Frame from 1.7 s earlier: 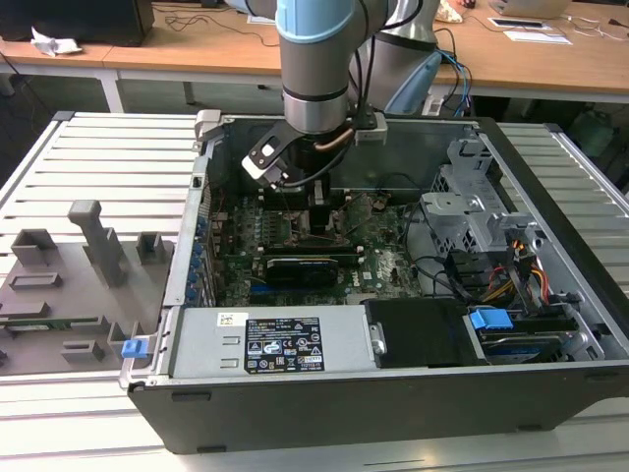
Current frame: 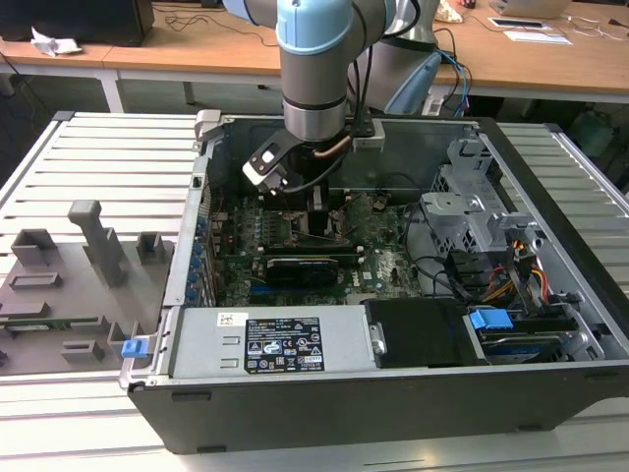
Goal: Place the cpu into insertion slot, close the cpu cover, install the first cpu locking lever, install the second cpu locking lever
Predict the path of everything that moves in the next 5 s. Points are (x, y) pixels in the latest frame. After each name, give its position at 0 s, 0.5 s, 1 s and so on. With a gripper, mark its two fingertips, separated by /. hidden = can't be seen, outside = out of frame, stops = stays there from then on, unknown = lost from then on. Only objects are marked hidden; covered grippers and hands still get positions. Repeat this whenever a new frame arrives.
gripper: (317, 238)/(316, 218) (317, 238)/(316, 219) (317, 239)/(316, 219) (317, 240)/(316, 217) (317, 239)/(316, 216) (317, 233)/(316, 217) (317, 225)/(317, 222) (318, 223)/(318, 223) (318, 223)/(318, 222) stops

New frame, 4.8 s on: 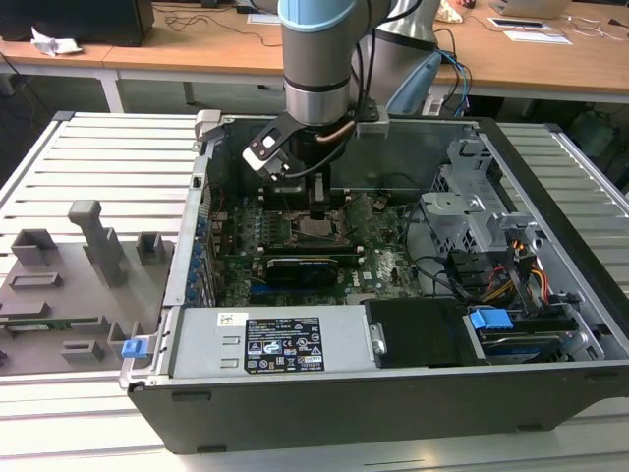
gripper: (318, 219)/(318, 219) (318, 215)/(318, 215) (319, 210)/(319, 210) (320, 211)/(320, 210) (320, 209)/(320, 209) (321, 208)/(321, 207) (325, 208)/(325, 207) (326, 205)/(325, 205) (332, 205)/(332, 205) (340, 200)/(340, 200) (344, 196)/(344, 196)

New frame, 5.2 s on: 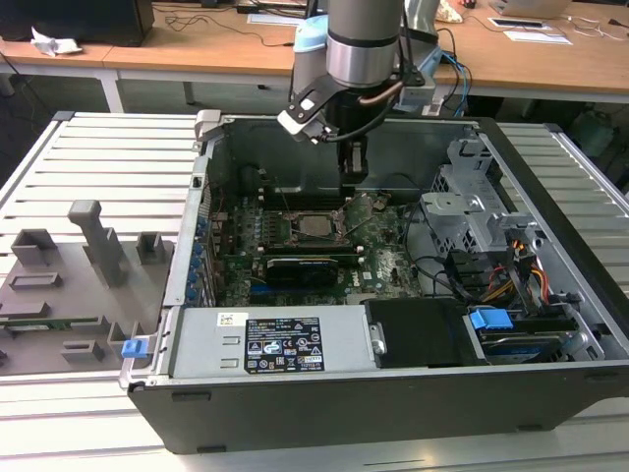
gripper: (347, 196)/(347, 196) (351, 195)/(351, 194) (356, 194)/(356, 194) (366, 196)/(366, 196) (372, 198)/(371, 198) (377, 199)/(377, 199) (380, 202)/(380, 201) (384, 204)/(384, 204) (382, 208)/(382, 208) (376, 208)/(376, 208) (373, 208)/(373, 208)

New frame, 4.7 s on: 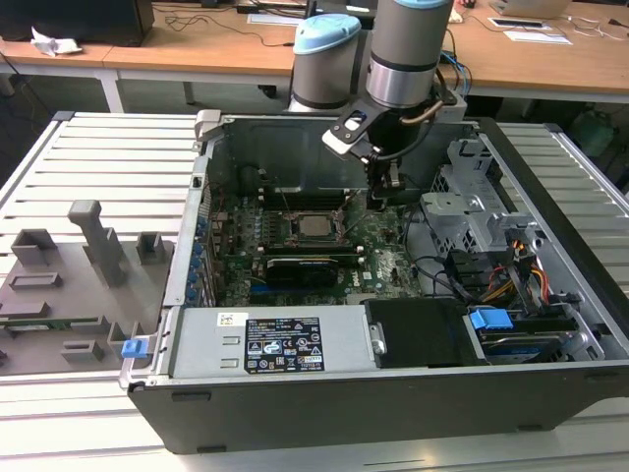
metal CPU cover frame: (353, 211) (351, 210) (351, 209) (348, 209) (345, 208) (342, 207) (336, 209) (320, 223) stops
gripper: (374, 208)/(374, 208) (372, 208)/(372, 208) (371, 208)/(371, 208) (368, 208)/(368, 208) (363, 208)/(363, 208) (357, 208)/(357, 208) (352, 209)/(352, 209) (348, 209)/(348, 209) (339, 211)/(339, 210) (328, 216)/(328, 216) (322, 221)/(322, 221)

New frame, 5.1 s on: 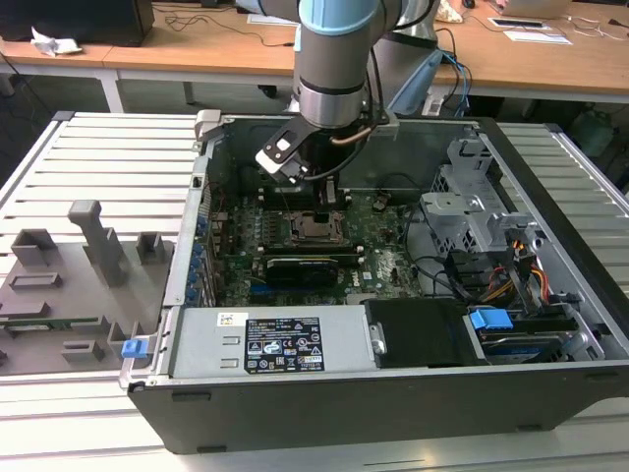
gripper: (322, 222)/(322, 221) (315, 225)/(315, 224) (308, 225)/(308, 225) (304, 226)/(304, 226) (304, 229)/(304, 228) (305, 229)/(305, 228) (305, 227)/(305, 226) (307, 225)/(307, 224) (313, 225)/(313, 224) stops

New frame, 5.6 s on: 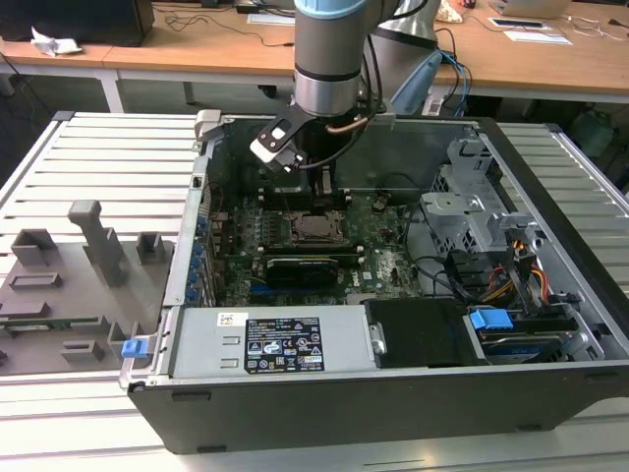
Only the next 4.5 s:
gripper: (318, 218)/(318, 218) (319, 207)/(319, 207) (320, 197)/(320, 197) stops

